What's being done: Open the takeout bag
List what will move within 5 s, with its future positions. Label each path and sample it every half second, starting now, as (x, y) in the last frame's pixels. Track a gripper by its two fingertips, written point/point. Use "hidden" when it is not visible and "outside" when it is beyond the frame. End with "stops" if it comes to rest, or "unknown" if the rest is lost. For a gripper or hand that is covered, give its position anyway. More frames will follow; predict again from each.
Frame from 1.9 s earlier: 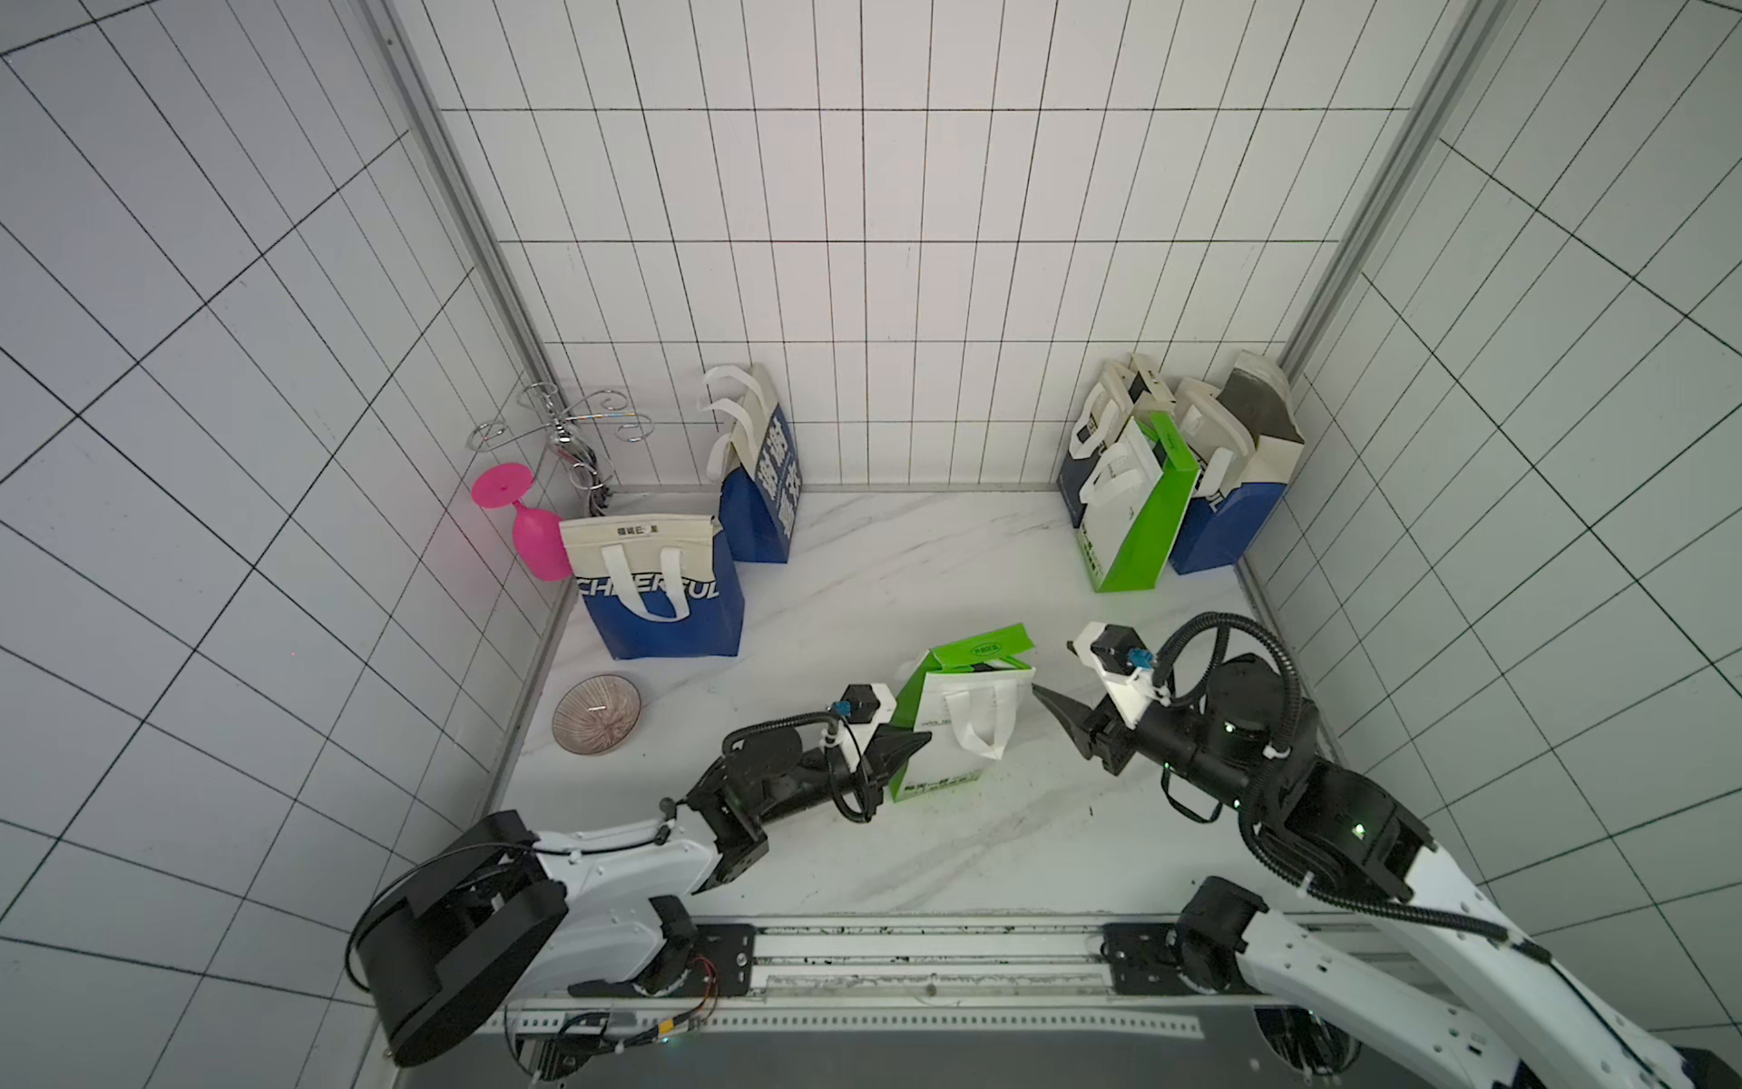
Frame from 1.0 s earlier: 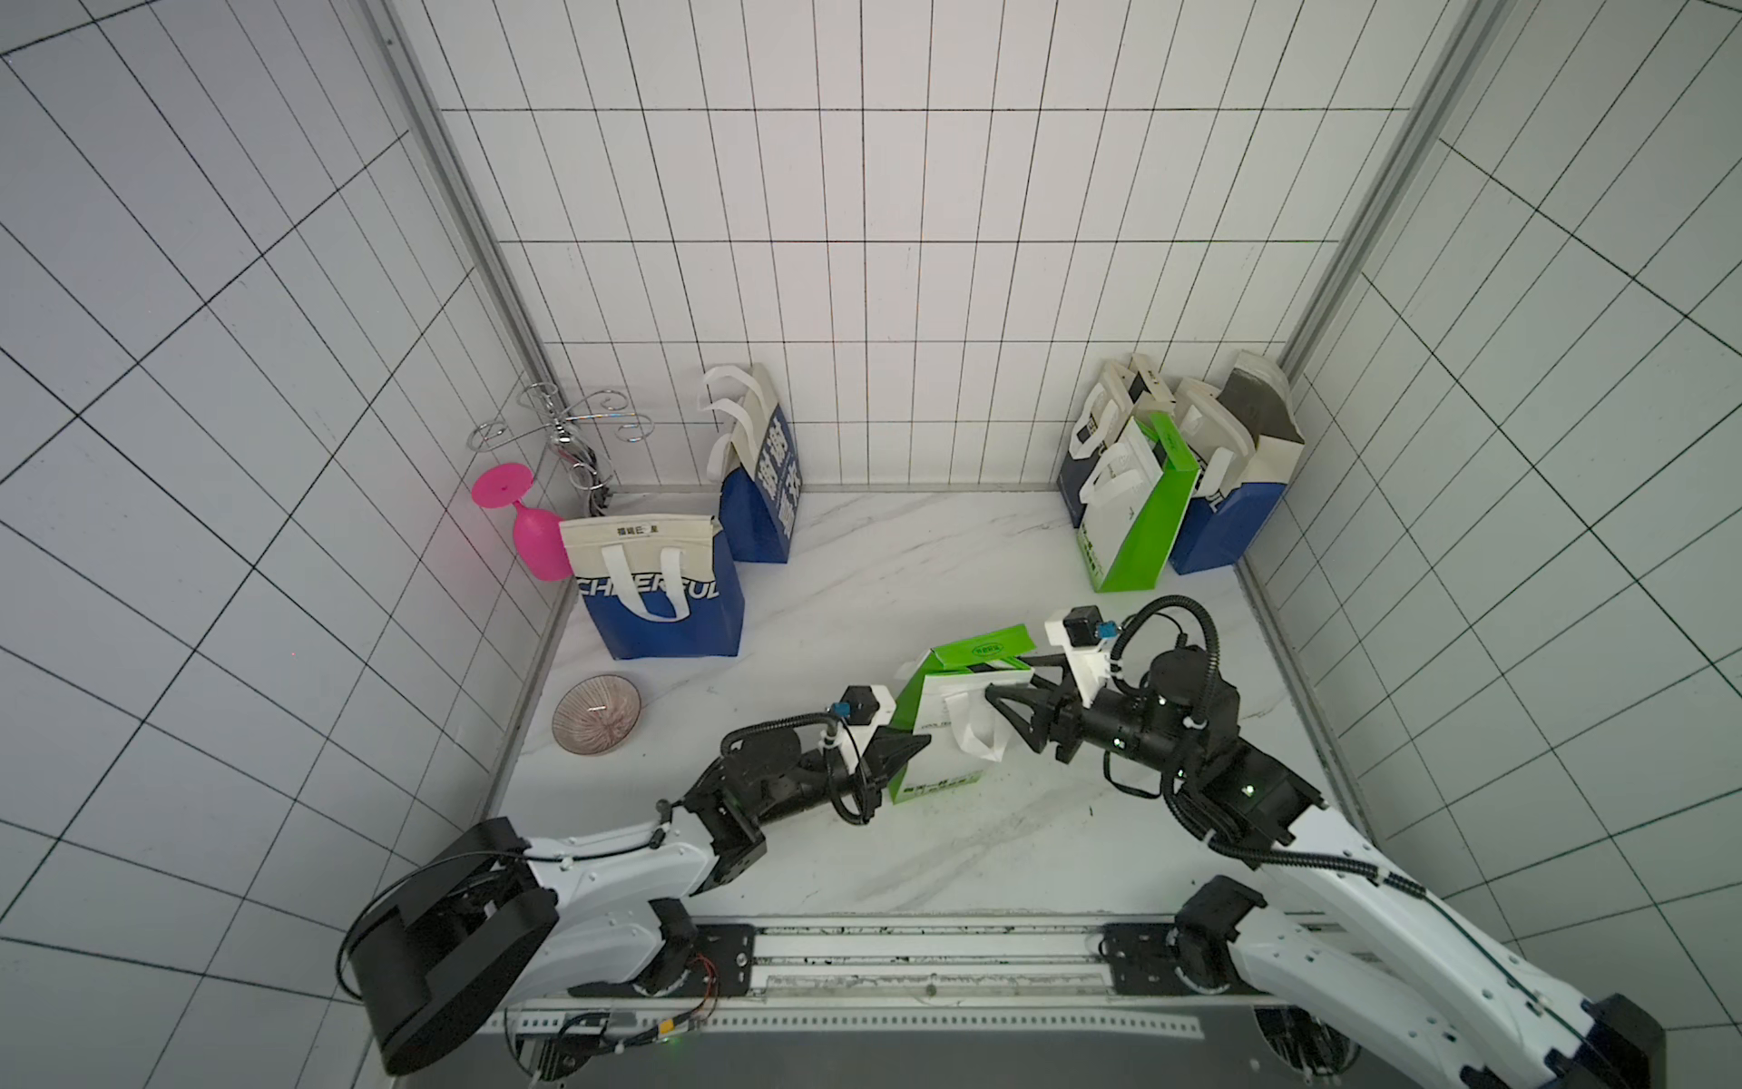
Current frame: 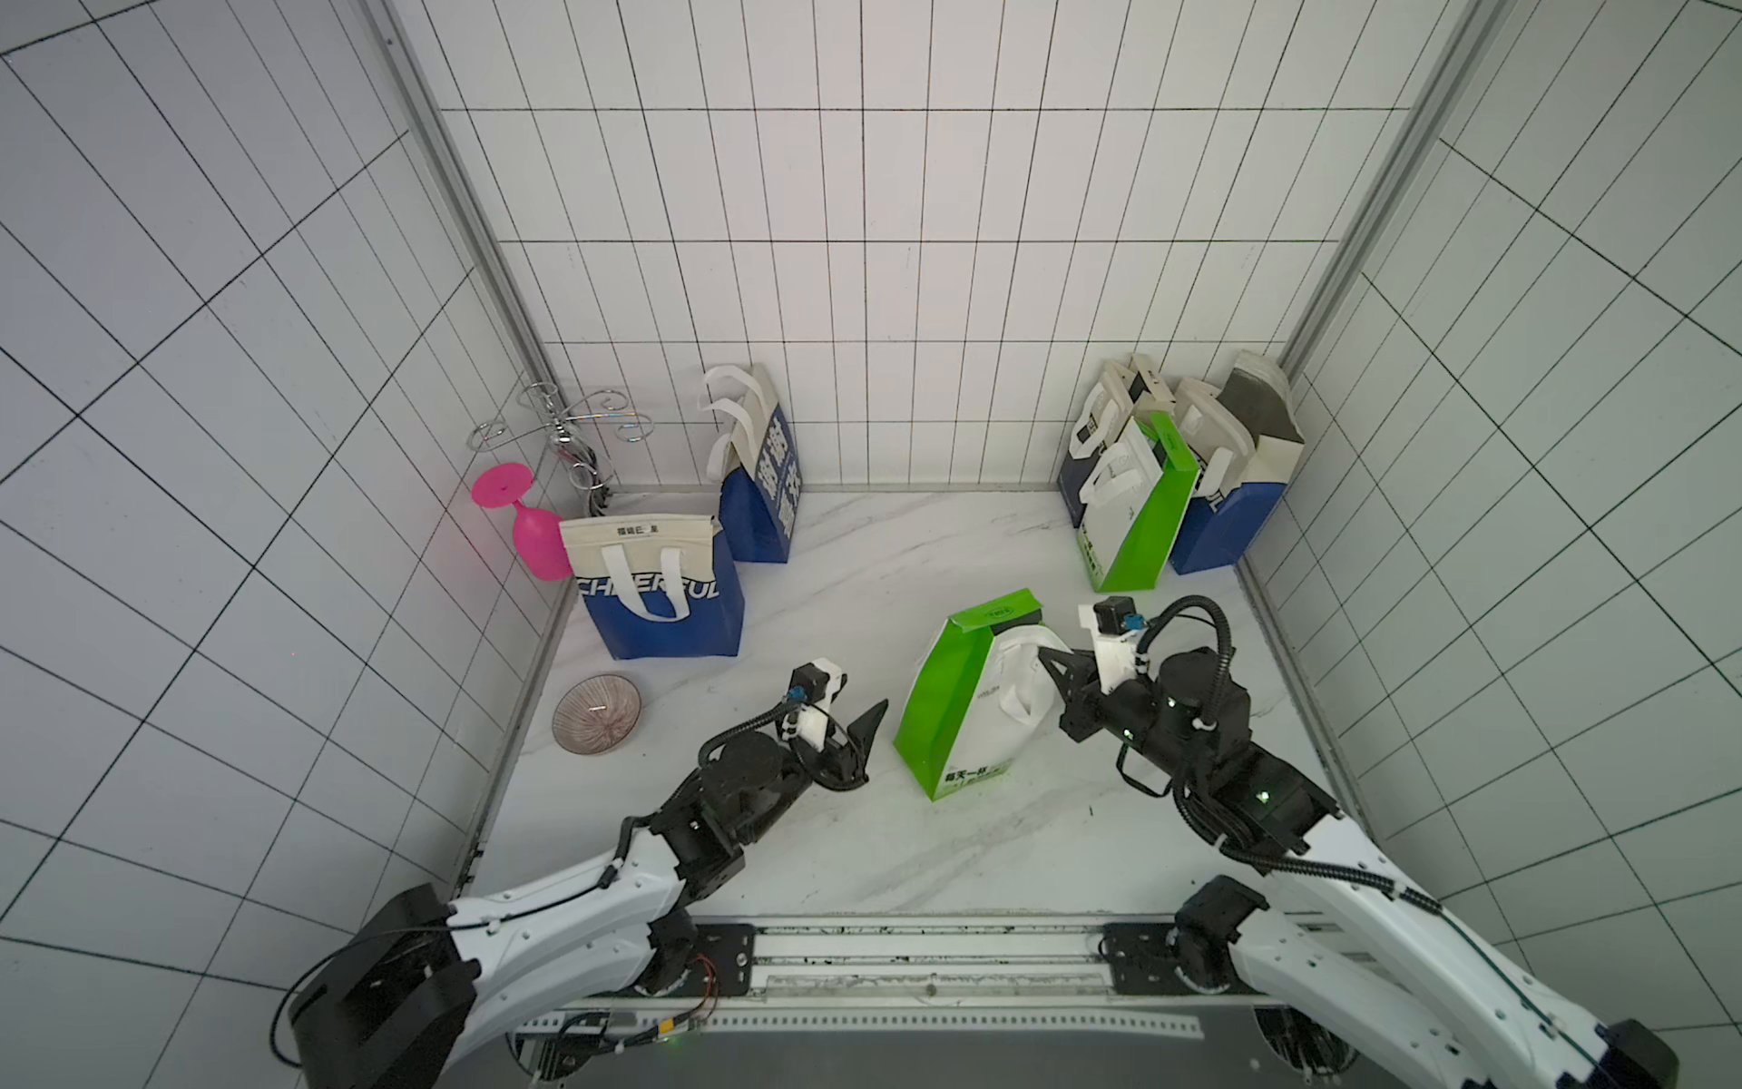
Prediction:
green and white takeout bag: (980, 694) (1145, 630) (1228, 606) (1235, 581) (1242, 559) stops
robot's left gripper: (846, 679)/(884, 703) (835, 688)/(874, 708) (832, 682)/(871, 702) (835, 693)/(872, 713) (838, 696)/(874, 716) (839, 696)/(875, 715) (839, 696)/(876, 716) (801, 680)/(841, 692) (730, 611)/(774, 611) (680, 627)/(730, 630) (654, 643)/(706, 647)
robot's right gripper: (1044, 650)/(1044, 650) (1175, 597)/(1175, 597) (1251, 575)/(1251, 575) (1278, 554)/(1279, 554) (1287, 536)/(1287, 536) (1283, 528)/(1283, 528) (1299, 502)/(1335, 525) (1119, 526)/(1153, 530) (888, 618)/(913, 604) (744, 600)/(764, 577) (683, 588)/(700, 566)

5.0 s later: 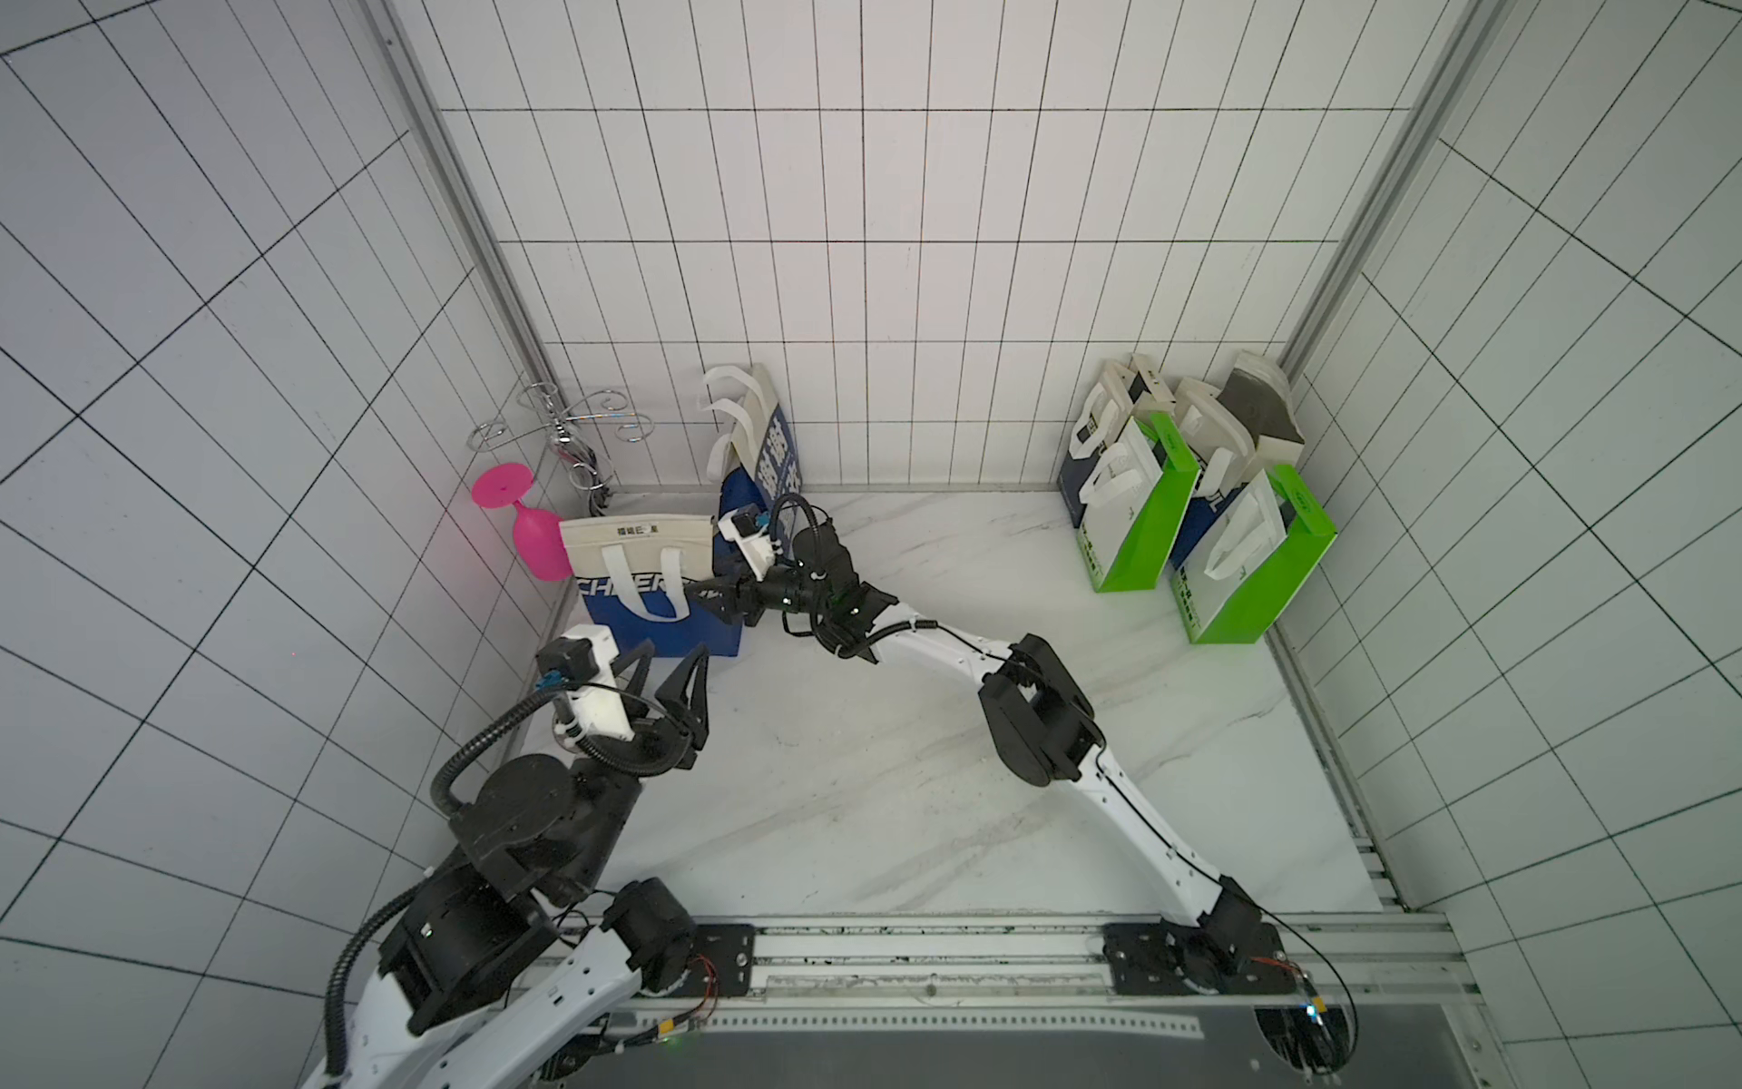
blue and cream takeout bag: (656, 585) (674, 599) (774, 654) (880, 700) (937, 718) (944, 722) (954, 727) stops
robot's left gripper: (654, 643)/(706, 647) (662, 653)/(714, 657) (731, 661)/(779, 678) (786, 682)/(830, 705) (841, 715)/(876, 747) (872, 723)/(895, 753) (890, 739)/(895, 745) stops
robot's right gripper: (683, 588)/(700, 566) (702, 581)/(702, 581) (829, 648)/(829, 648) (936, 693)/(936, 693) (996, 708)/(996, 708) (999, 712)/(999, 712) (1004, 730)/(1021, 716) (1043, 732)/(1075, 714) (1017, 698)/(1041, 666) (921, 731)/(930, 687) (892, 720)/(897, 681)

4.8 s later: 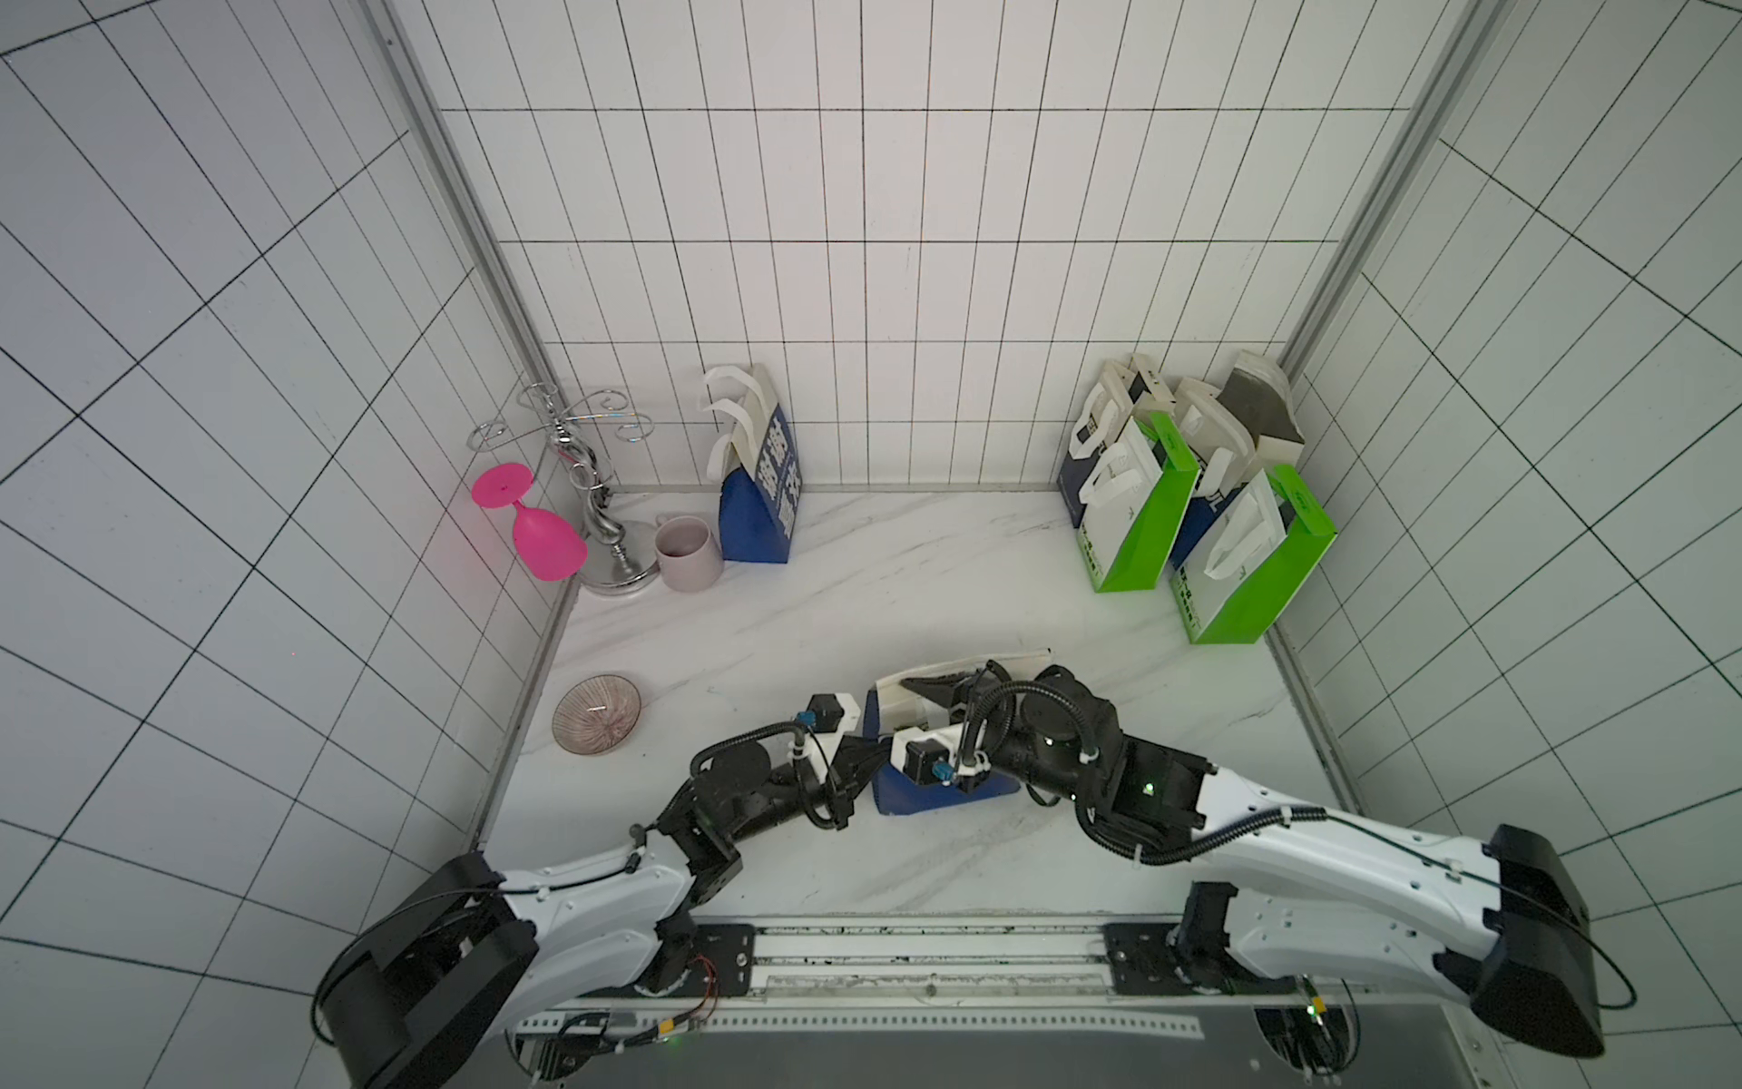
robot's right gripper: (898, 727)/(904, 685) (888, 697)/(892, 666) (889, 688)/(894, 659) (898, 674)/(901, 662) (904, 710)/(907, 693) (897, 717)/(900, 691) (892, 697)/(895, 674) (891, 682)/(892, 675) (894, 677)/(894, 677) stops

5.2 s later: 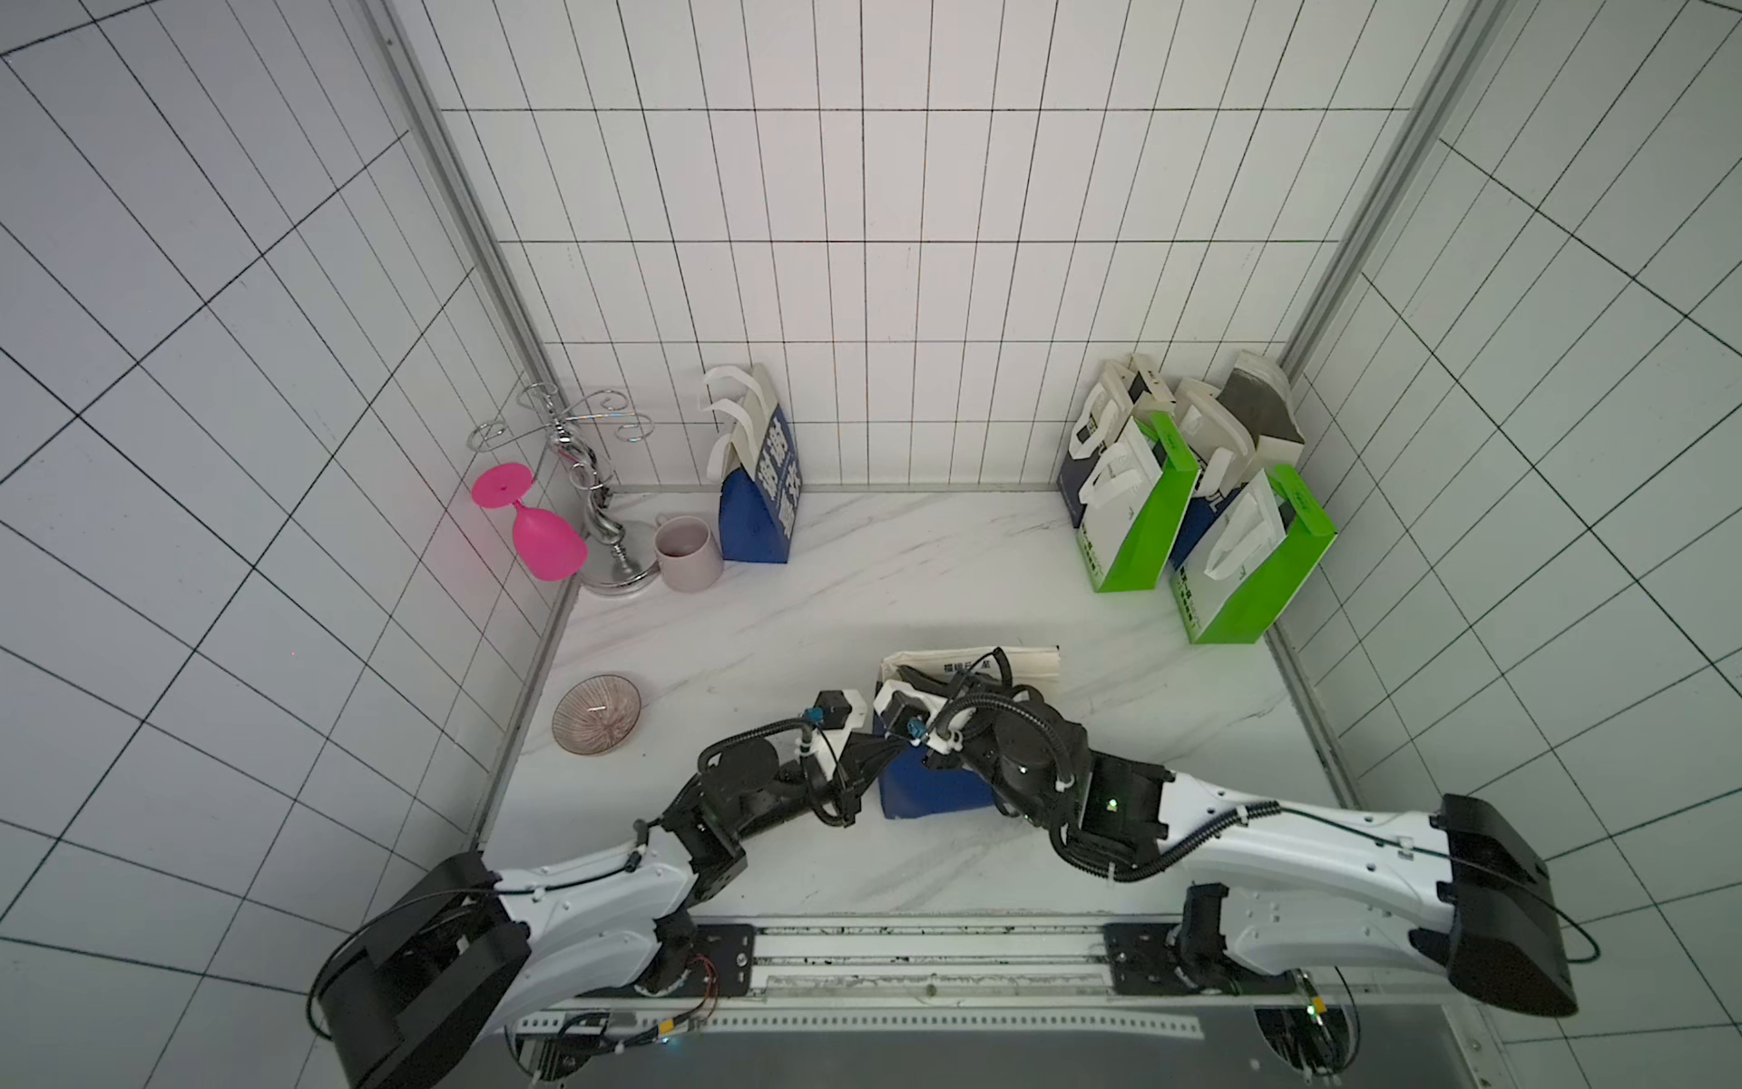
robot's right gripper: (908, 666)/(908, 666) (927, 639)/(927, 639) (916, 693)/(925, 671) (916, 707)/(926, 678) (927, 723)/(935, 690) (904, 727)/(908, 696) (898, 701)/(902, 676) (900, 682)/(902, 671) (902, 670)/(902, 670) (909, 667)/(909, 667) (913, 660)/(913, 660)

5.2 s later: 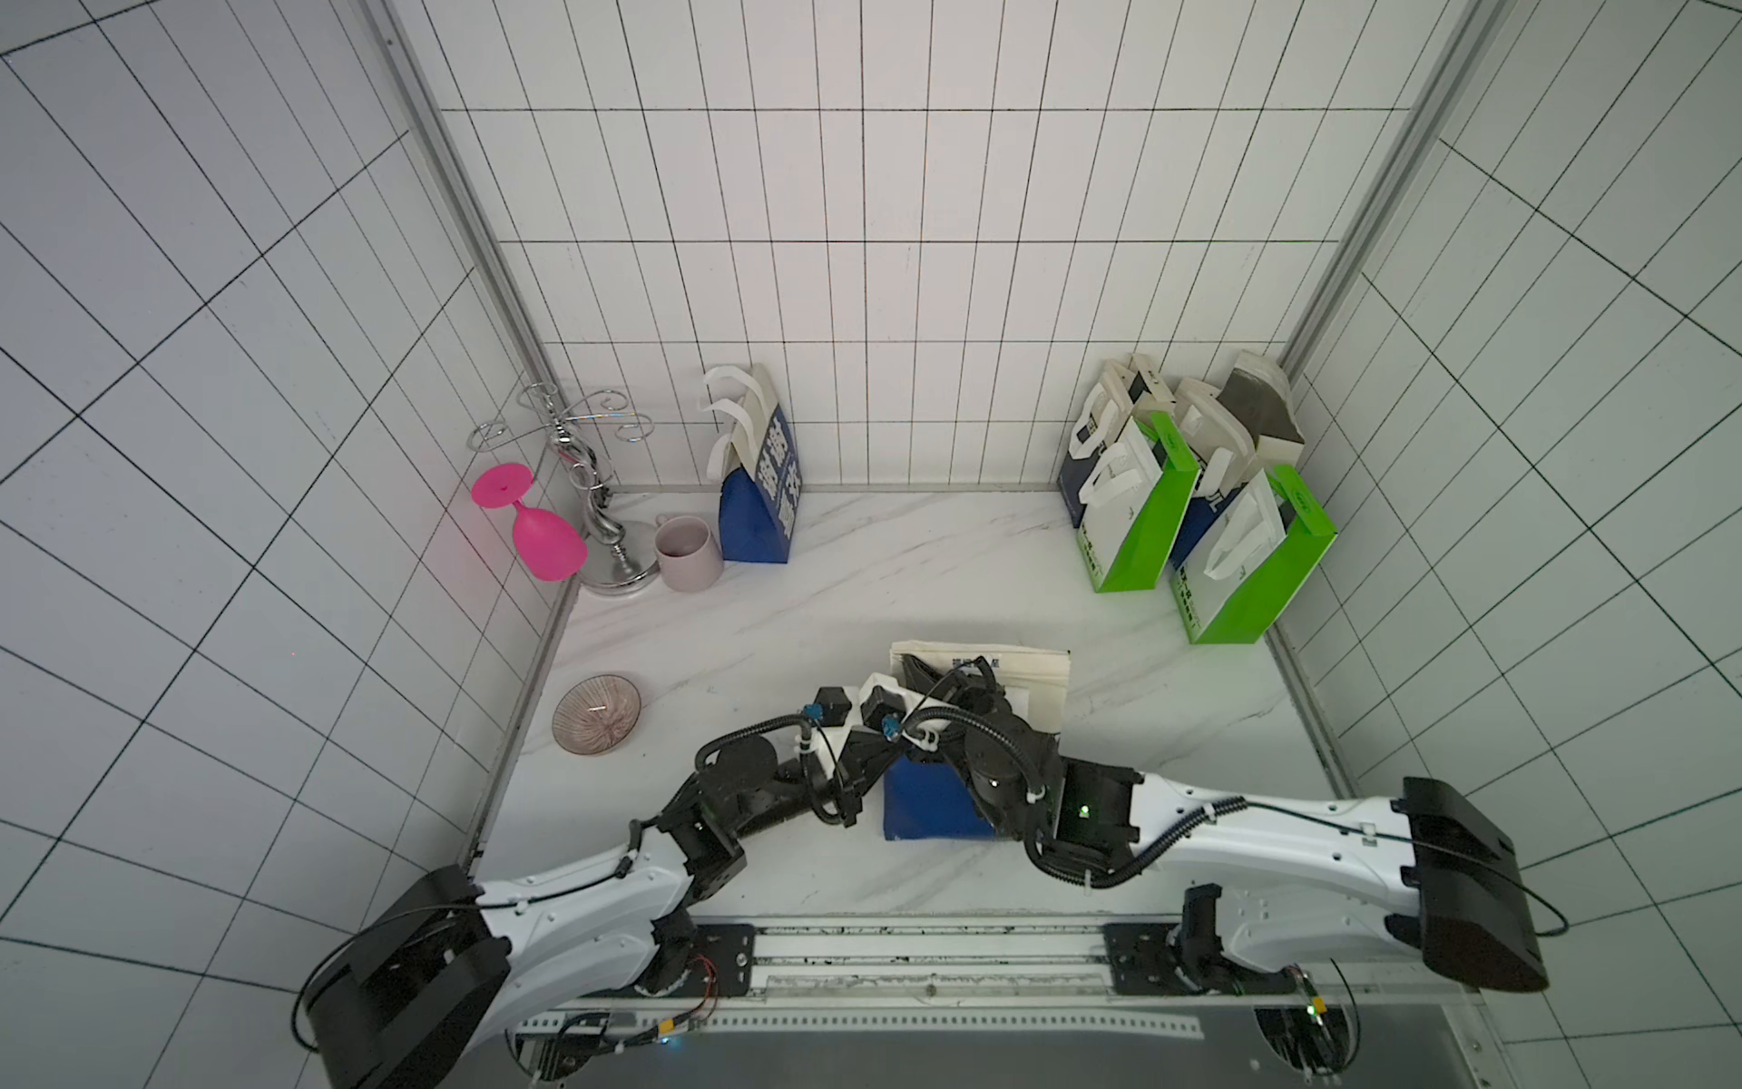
robot's right gripper: (913, 655)/(913, 655) (928, 614)/(928, 614) (921, 613)/(921, 613) (924, 639)/(942, 606) (936, 659)/(950, 636) (951, 667)/(962, 650) (961, 665)/(961, 664) (973, 665)/(973, 665) stops

